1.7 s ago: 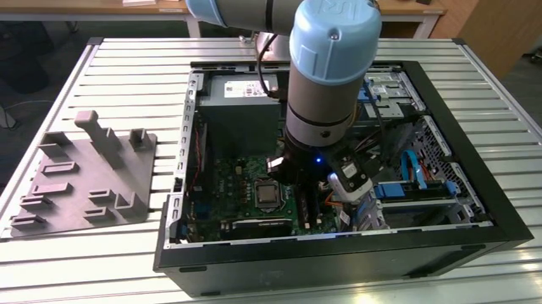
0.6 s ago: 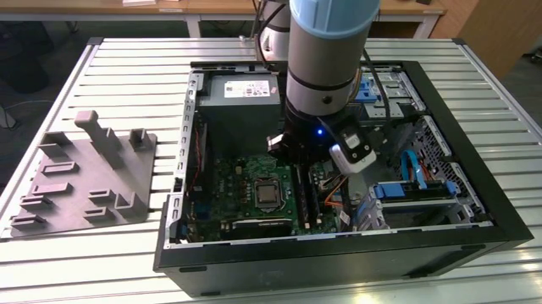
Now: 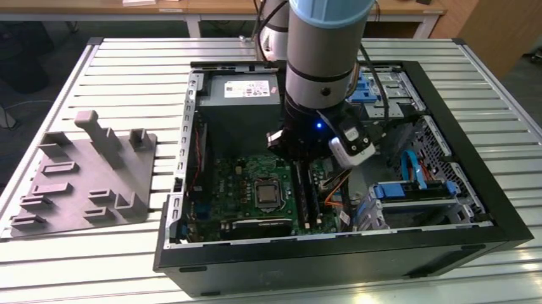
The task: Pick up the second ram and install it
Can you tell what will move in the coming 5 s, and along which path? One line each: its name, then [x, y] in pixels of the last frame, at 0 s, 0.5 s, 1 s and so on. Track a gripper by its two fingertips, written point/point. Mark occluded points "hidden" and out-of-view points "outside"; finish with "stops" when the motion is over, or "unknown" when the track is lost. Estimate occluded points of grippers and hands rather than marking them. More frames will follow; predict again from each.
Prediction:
gripper: [308, 171]/[308, 171] [309, 166]/[309, 166] [309, 166]/[309, 166] [309, 166]/[309, 166] [309, 166]/[309, 166] [308, 168]/[308, 168] [307, 166]/[307, 166] [305, 164]/[305, 164] stops

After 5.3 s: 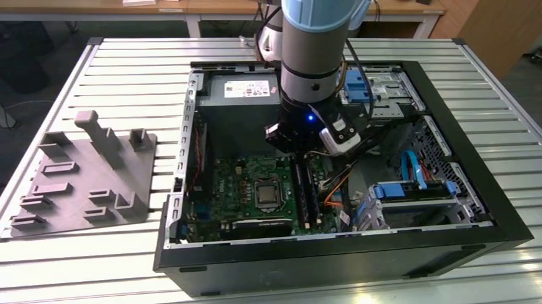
gripper: [303, 163]/[303, 163] [303, 162]/[303, 162] [303, 160]/[303, 160] [305, 167]/[304, 167] [306, 176]/[306, 176] [308, 186]/[308, 186] [310, 197]/[310, 197] [312, 205]/[312, 205] stops

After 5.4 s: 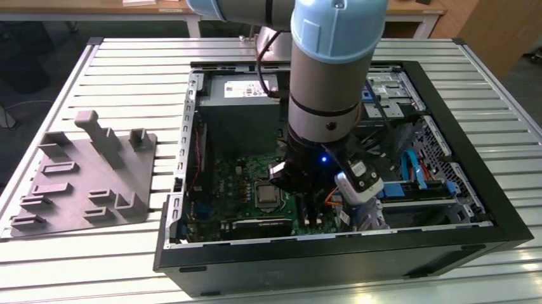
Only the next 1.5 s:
gripper: [312, 203]/[312, 203] [310, 192]/[310, 192] [308, 183]/[308, 183] [310, 176]/[310, 176]

